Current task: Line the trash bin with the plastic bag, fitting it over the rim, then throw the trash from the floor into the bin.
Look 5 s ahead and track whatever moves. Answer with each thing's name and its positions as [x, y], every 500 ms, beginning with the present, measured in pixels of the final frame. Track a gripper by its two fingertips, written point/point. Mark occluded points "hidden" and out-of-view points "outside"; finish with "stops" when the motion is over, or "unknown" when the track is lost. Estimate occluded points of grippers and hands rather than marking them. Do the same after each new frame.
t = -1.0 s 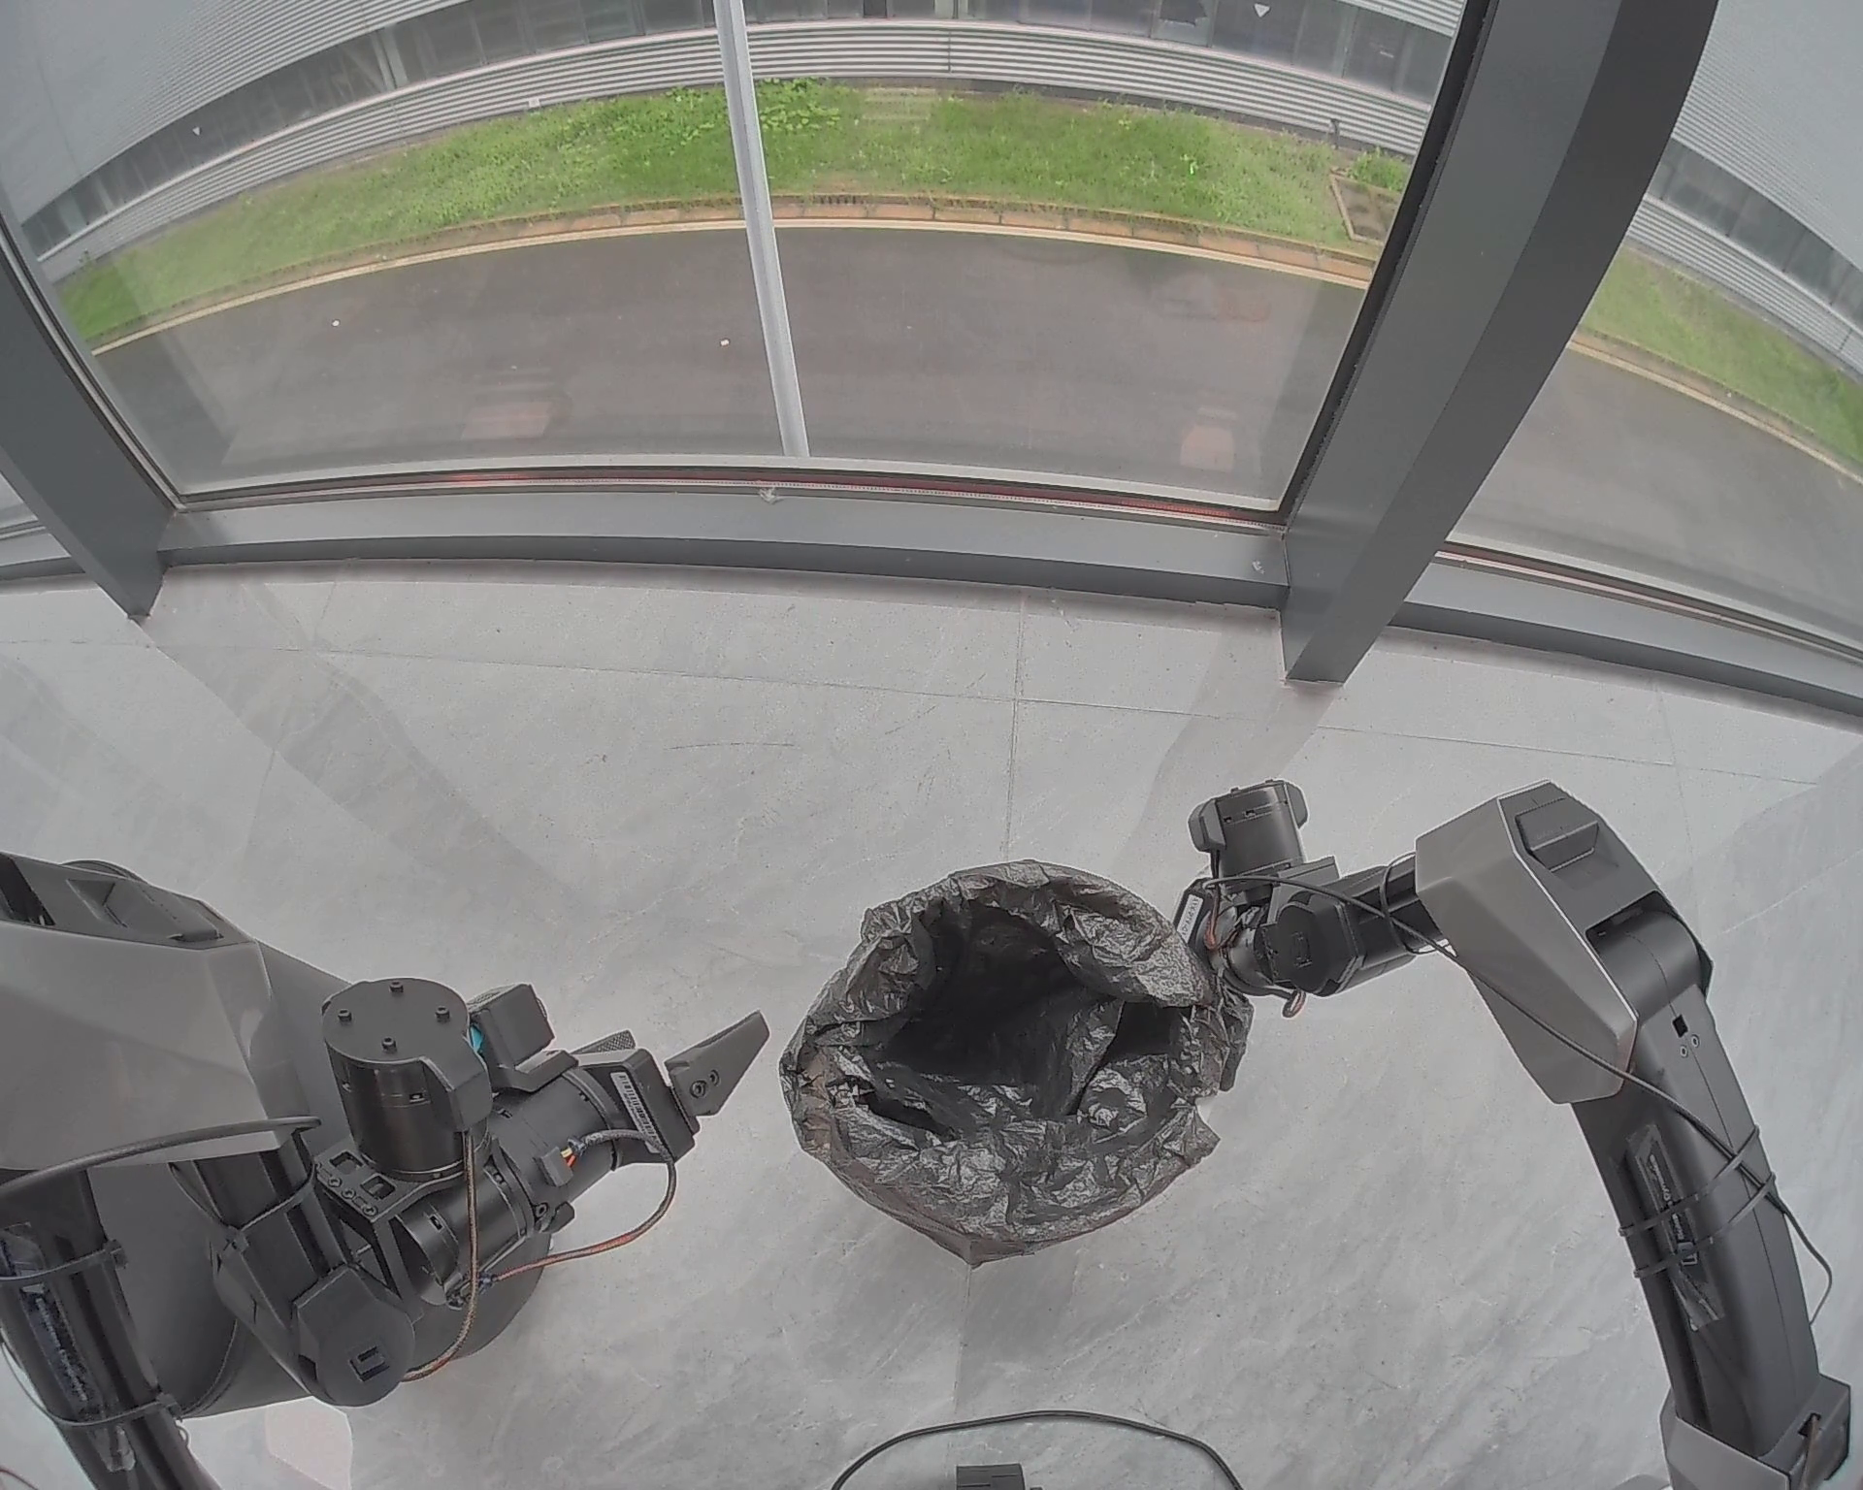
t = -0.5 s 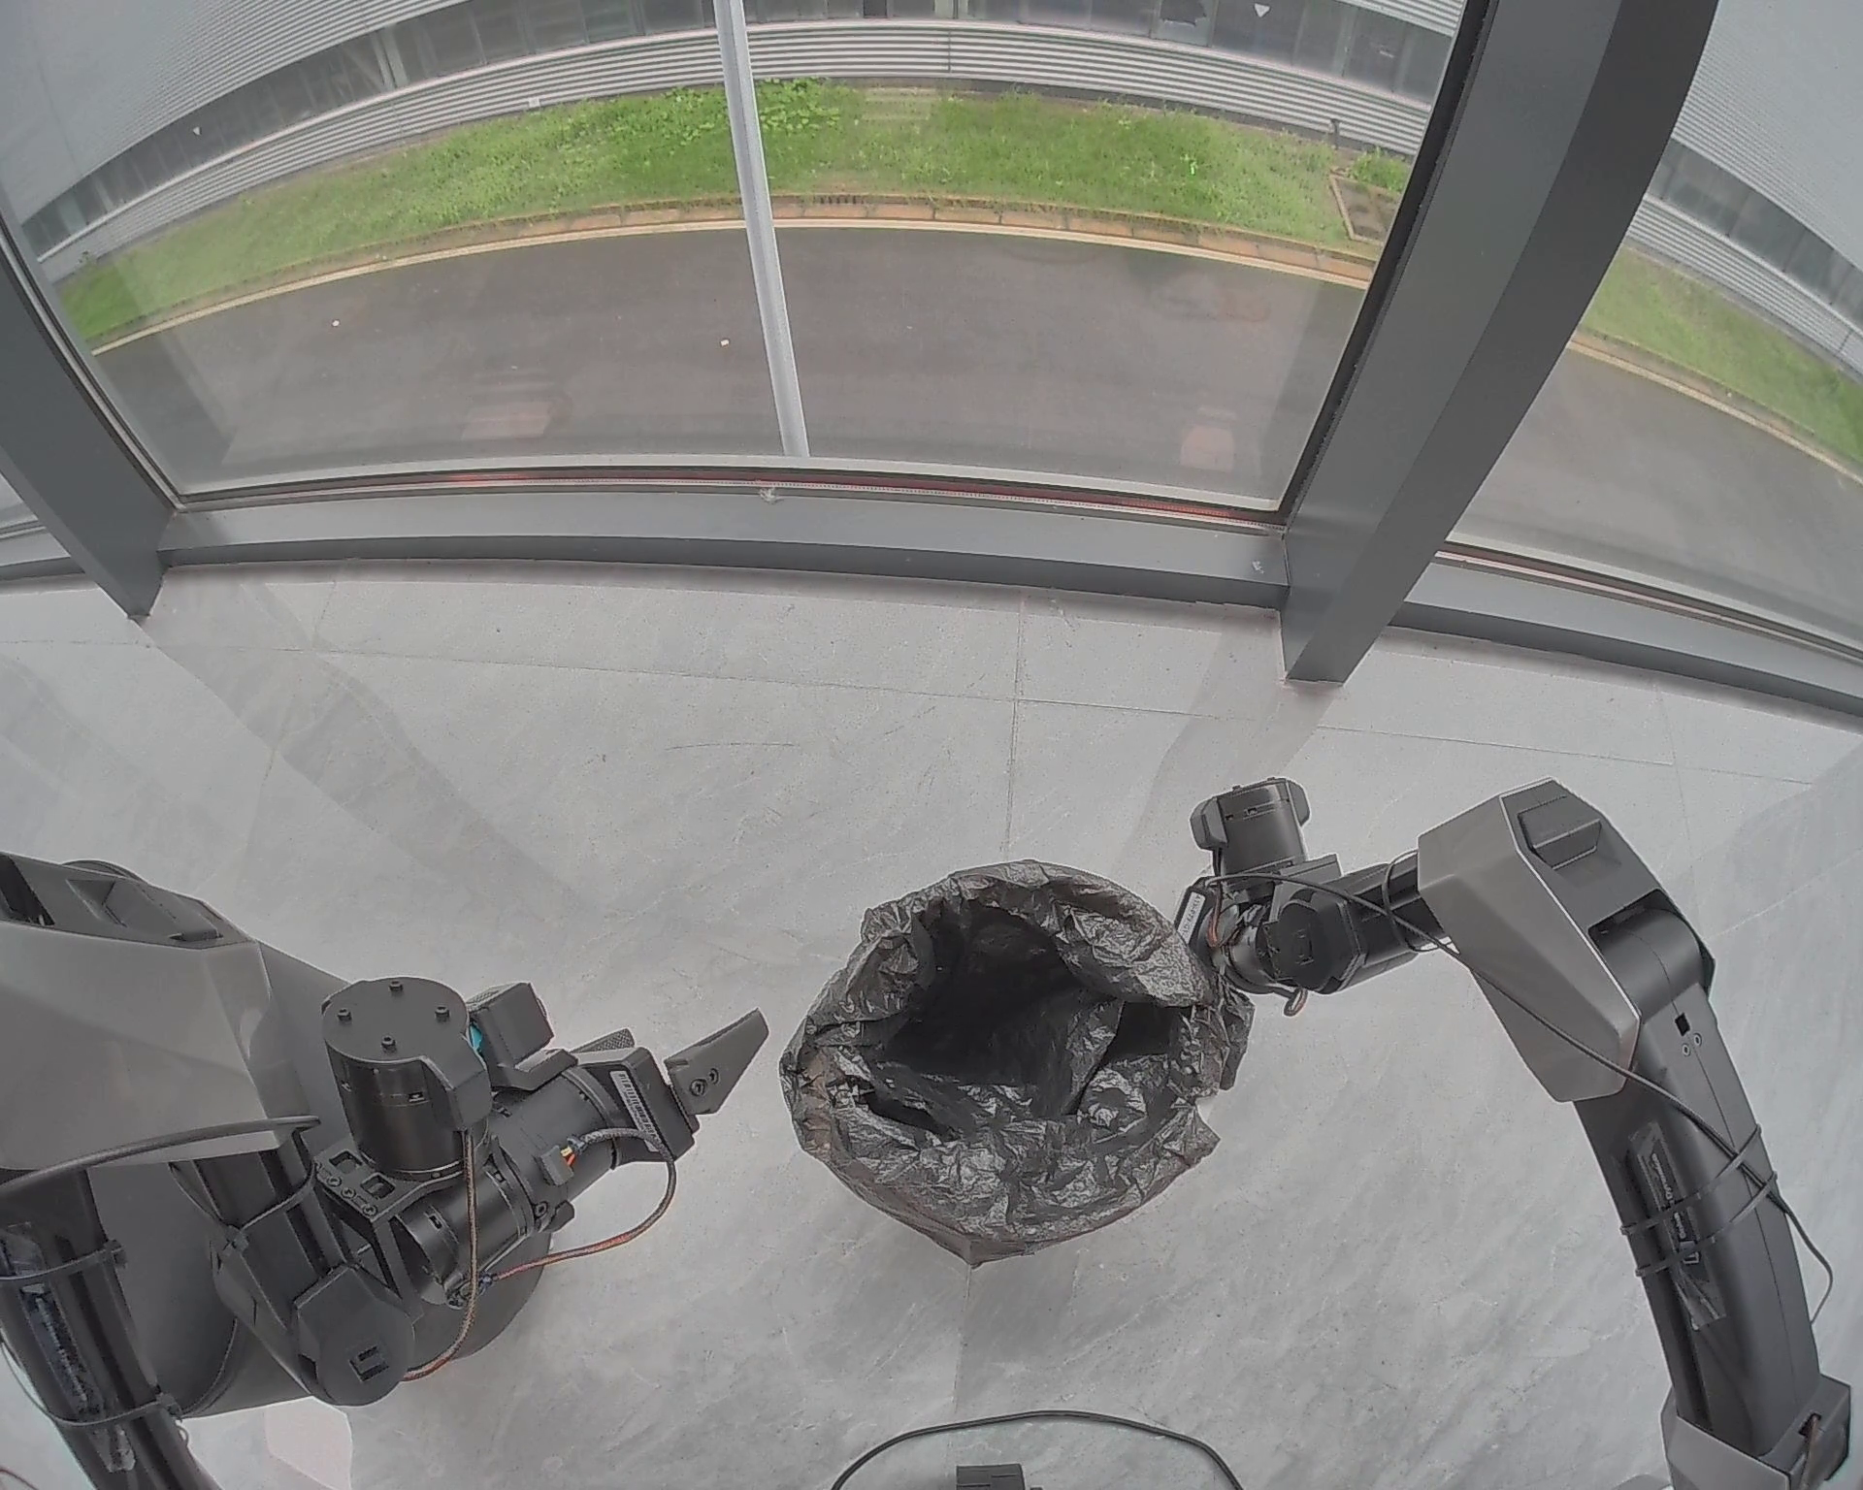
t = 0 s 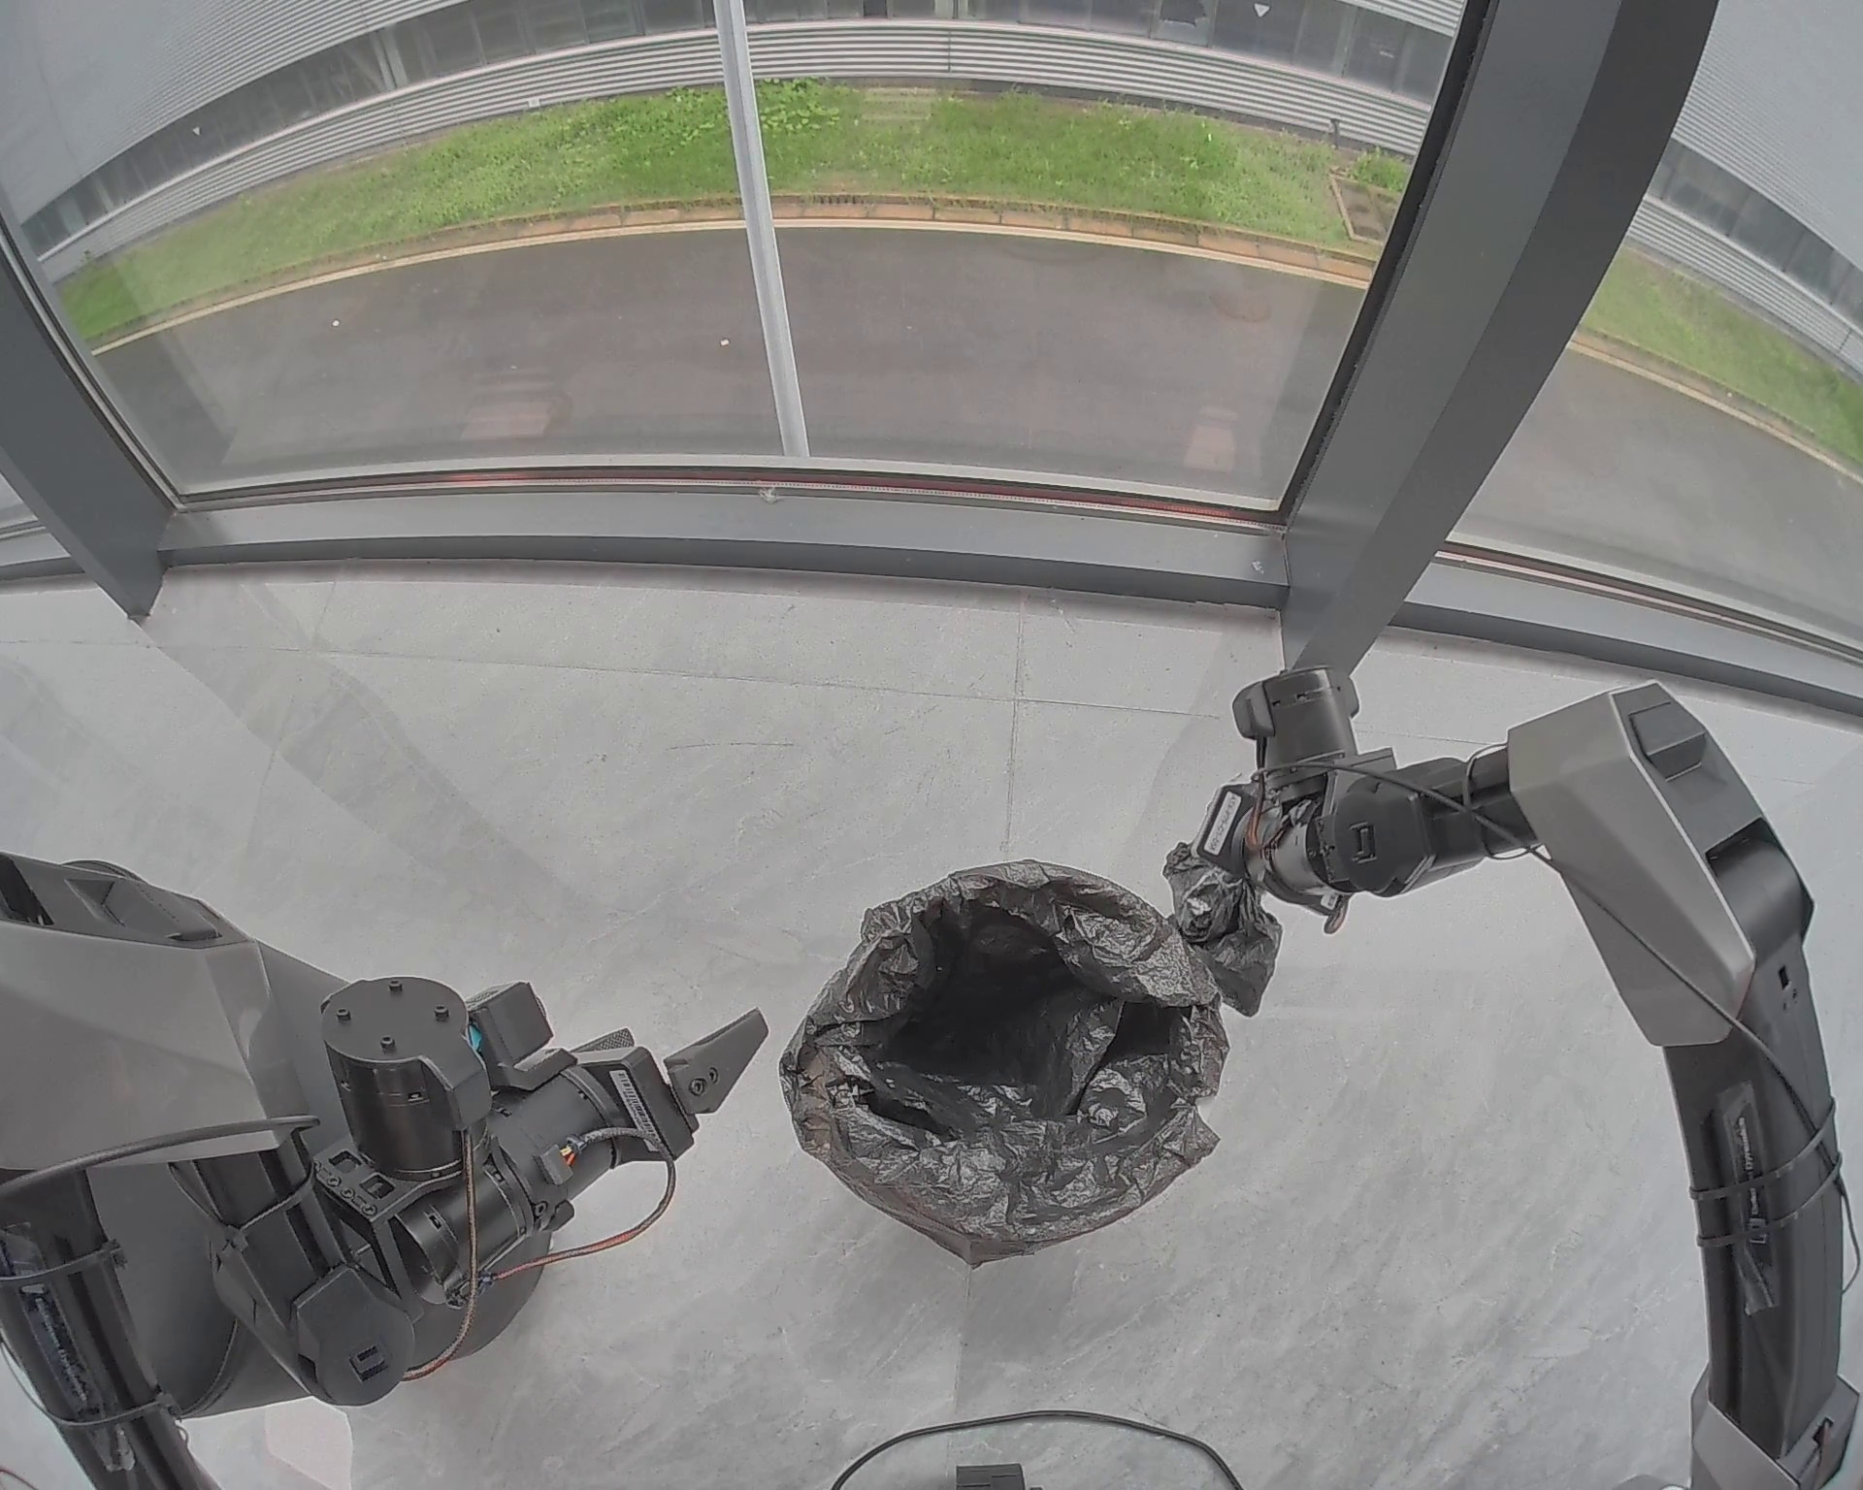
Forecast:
crumpled black plastic trash bundle: [1223, 925] [1234, 783] [1181, 780] [1071, 920] [1049, 1014] [1035, 1033] [1009, 1044] [984, 1050] stops
robot's right gripper: [1238, 856]/[1244, 859] [1260, 705]/[1268, 709] [1171, 734]/[1180, 736] [1064, 904]/[1075, 903] [1033, 1019]/[1044, 1018] [1021, 1061]/[1032, 1059] [932, 1087]/[1095, 1049] [885, 1075]/[1048, 1040] [924, 1069]/[1070, 1042] [963, 1060]/[1098, 1034] [962, 1051]/[1095, 1027]

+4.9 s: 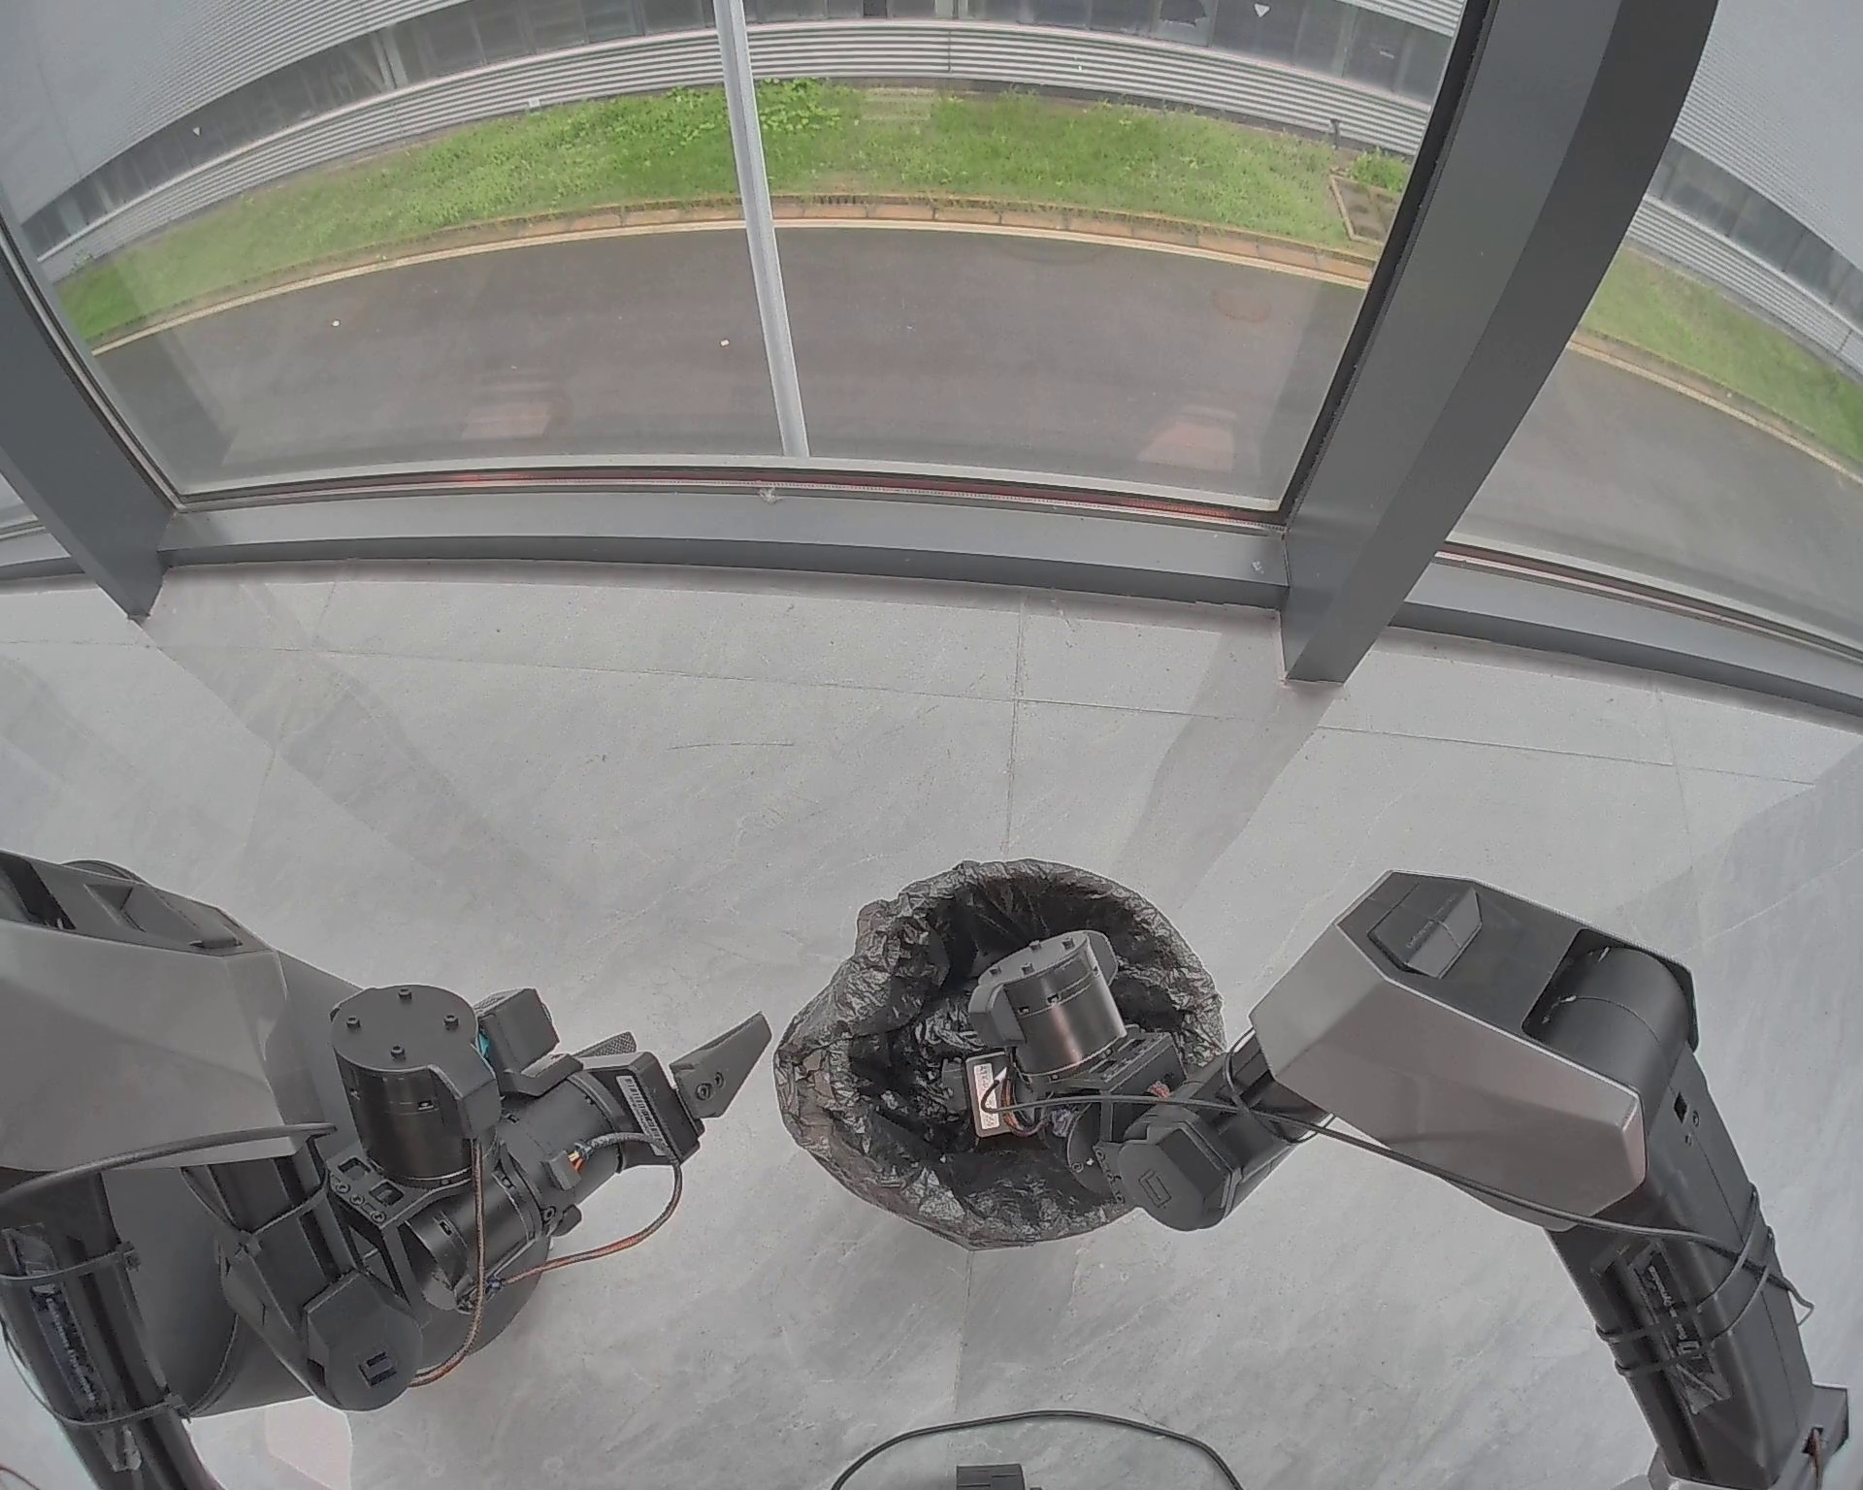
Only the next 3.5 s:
robot's left gripper: [638, 1049]/[763, 1033] [639, 1049]/[765, 1034] [638, 1049]/[767, 1040] [551, 932]/[700, 945] [352, 978]/[503, 1021] [137, 1111]/[256, 1175] [23, 1204]/[121, 1248] [80, 1273]/[205, 1328]
robot's right gripper: [959, 1057]/[1091, 1032] [974, 998]/[1118, 979] [1000, 993]/[1158, 974] [1236, 852]/[1400, 838] [1556, 848]/[1695, 850] [1835, 1007]/outside outside [1835, 1182]/outside

